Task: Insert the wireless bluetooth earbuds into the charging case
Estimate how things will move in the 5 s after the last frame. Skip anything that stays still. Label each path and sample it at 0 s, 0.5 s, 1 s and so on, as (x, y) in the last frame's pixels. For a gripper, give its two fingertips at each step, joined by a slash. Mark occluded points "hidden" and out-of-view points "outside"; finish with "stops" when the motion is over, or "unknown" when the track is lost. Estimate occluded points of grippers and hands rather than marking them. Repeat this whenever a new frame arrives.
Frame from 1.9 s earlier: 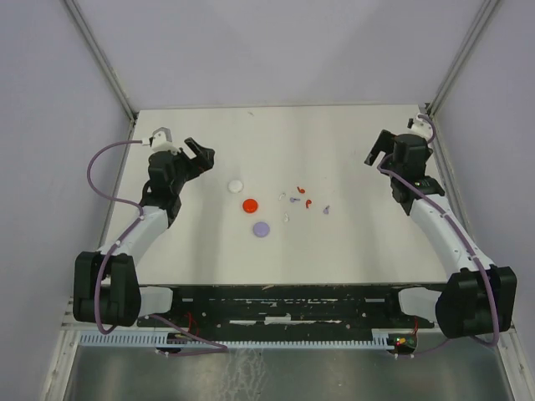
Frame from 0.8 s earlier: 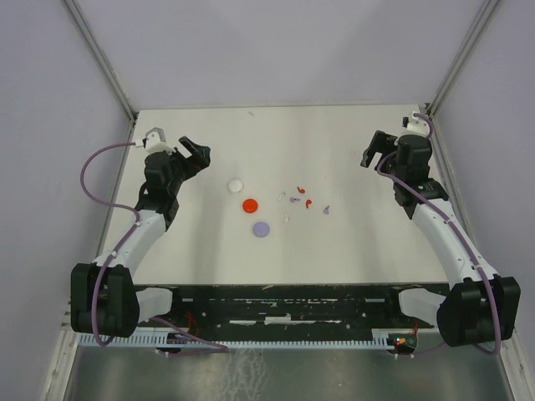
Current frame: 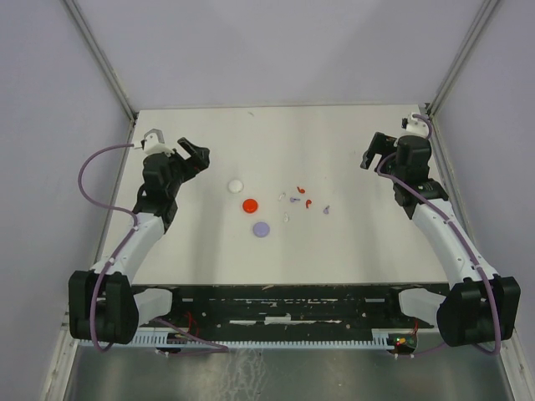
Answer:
robot's left gripper: (185, 162)/(205, 150) (184, 161)/(205, 149) (184, 162)/(205, 150) (191, 170)/(211, 158) (188, 181)/(208, 168) (181, 182)/(201, 168) (179, 182)/(199, 168) (178, 182)/(198, 168) (185, 181)/(204, 168) (222, 178)/(237, 170) (254, 176)/(266, 172)
robot's right gripper: (366, 154)/(394, 162) (365, 155)/(393, 162) (359, 159)/(386, 165) (284, 175)/(307, 169) (243, 189)/(262, 175) (230, 191)/(248, 176) (228, 195)/(243, 182) (229, 194)/(242, 183) (236, 194)/(246, 184) (271, 167)/(281, 158) (268, 188)/(276, 179)

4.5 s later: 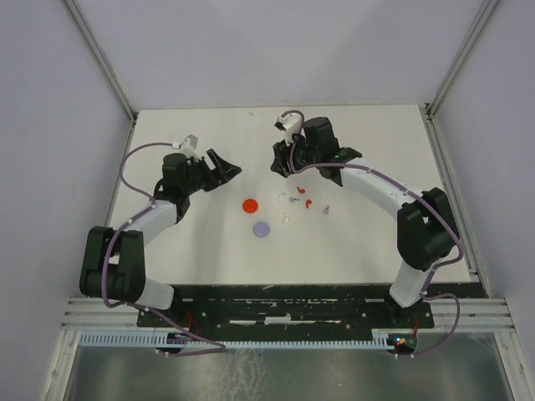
robot's left gripper: (226, 177)/(240, 169) (255, 176)/(266, 172) (264, 178)/(272, 175) (268, 183)/(275, 178) (271, 181)/(274, 177) (270, 180)/(272, 178) (267, 177)/(269, 174) (267, 177)/(268, 174) (268, 177)/(269, 175) (272, 180)/(273, 177) (272, 180)/(274, 177)
robot's right gripper: (271, 168)/(281, 160) (268, 188)/(276, 179) (268, 189)/(276, 179) (269, 188)/(277, 178) (270, 188)/(278, 178) (269, 186)/(277, 177) (284, 175)/(306, 162) (287, 172)/(310, 164) (269, 189)/(288, 176) (269, 188)/(282, 179) (269, 188)/(280, 180)

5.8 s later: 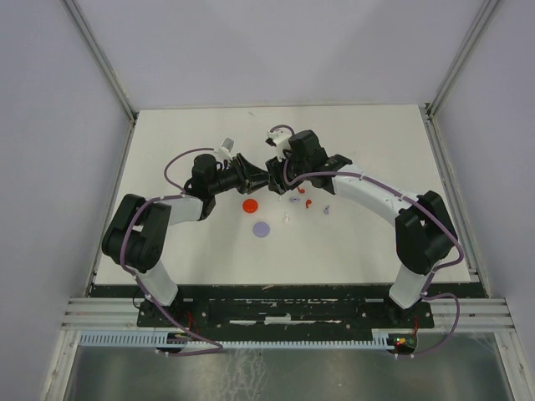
white charging case: hidden hidden hidden hidden hidden (274, 181) (274, 179) (273, 177) (271, 172) (267, 166) (264, 165)
robot's left gripper: (272, 181)/(274, 176) (272, 181)/(274, 177) (272, 181)/(274, 177) (272, 180)/(273, 177) (272, 179)/(273, 177) (272, 179)/(273, 176) (270, 178)/(271, 176) (270, 176)/(271, 174) (268, 174)/(269, 171) (267, 169)/(267, 167) (262, 168)/(262, 166)
robot's right gripper: (270, 187)/(281, 179) (270, 188)/(281, 179) (270, 188)/(281, 180) (268, 191)/(285, 178) (283, 168)/(309, 156) (285, 175)/(310, 165) (283, 180)/(308, 170) (280, 182)/(304, 173) (276, 178)/(301, 170) (272, 168)/(297, 162) (297, 175)/(323, 170)

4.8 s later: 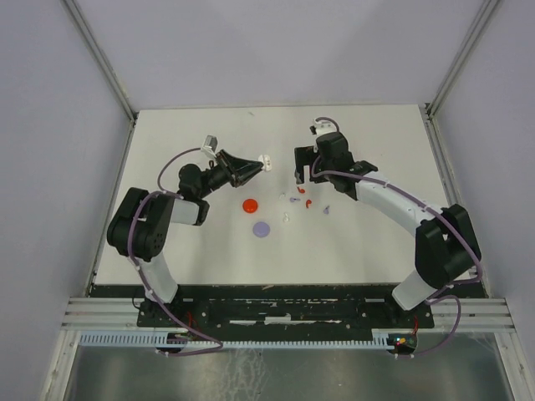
white charging case: (265, 163) (261, 169) (259, 173) (257, 174) (255, 174) (254, 174) (254, 174) (254, 174) (252, 174) stops
white earbud: (286, 218) (286, 218) (286, 218) hidden hidden hidden hidden hidden hidden (298, 206) (298, 206)
robot's left gripper: (263, 166)/(263, 164) (260, 172)/(259, 169) (255, 174)/(255, 172) (255, 176)/(254, 173) (252, 176)/(251, 174) (251, 176)/(250, 174) (251, 177)/(250, 174) (251, 177)/(250, 174) (249, 176)/(249, 173) stops
robot's right gripper: (296, 174)/(322, 170) (294, 193)/(312, 187) (285, 206)/(299, 200) (281, 216)/(295, 209) (281, 222)/(295, 214) (284, 221)/(298, 213) (292, 214)/(306, 208) (298, 209)/(313, 202) (277, 188)/(288, 185) (277, 193)/(287, 191) (277, 195)/(287, 194)

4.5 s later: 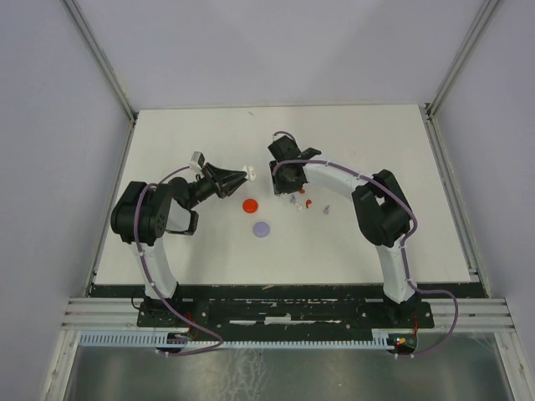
white charging case: (249, 174) (249, 174) (249, 174) (249, 174) (249, 174) (249, 174) (249, 174) (249, 174) (251, 174) (264, 173) (270, 174)
robot's left gripper: (247, 176)/(246, 173) (246, 177)/(246, 174) (246, 176)/(245, 174) (246, 176)/(245, 174) (246, 176)/(245, 174) (246, 176)/(245, 174) (246, 176)/(245, 174) (246, 176)/(245, 174) (247, 177)/(246, 174) (263, 175)/(262, 172) (268, 177)/(267, 174)
robot's right gripper: (277, 193)/(287, 192) (277, 195)/(287, 194) (276, 195)/(285, 194) (278, 194)/(285, 194) (279, 194)/(284, 194) (280, 194)/(283, 194) (279, 194)/(285, 193) (279, 192)/(283, 192) (289, 180)/(291, 180) (293, 152)/(295, 151) (286, 155)/(288, 154)

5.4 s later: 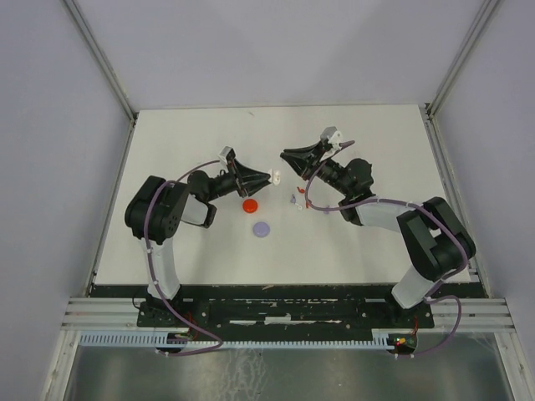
robot's right gripper: (281, 154)/(283, 152) (279, 160)/(280, 158) (280, 165)/(281, 163) (280, 166)/(281, 164) (281, 170)/(283, 168) (282, 170)/(297, 151) (305, 149)/(332, 145) (296, 185)/(322, 178) (287, 181)/(312, 173) (288, 179)/(313, 171) (288, 175)/(314, 167)

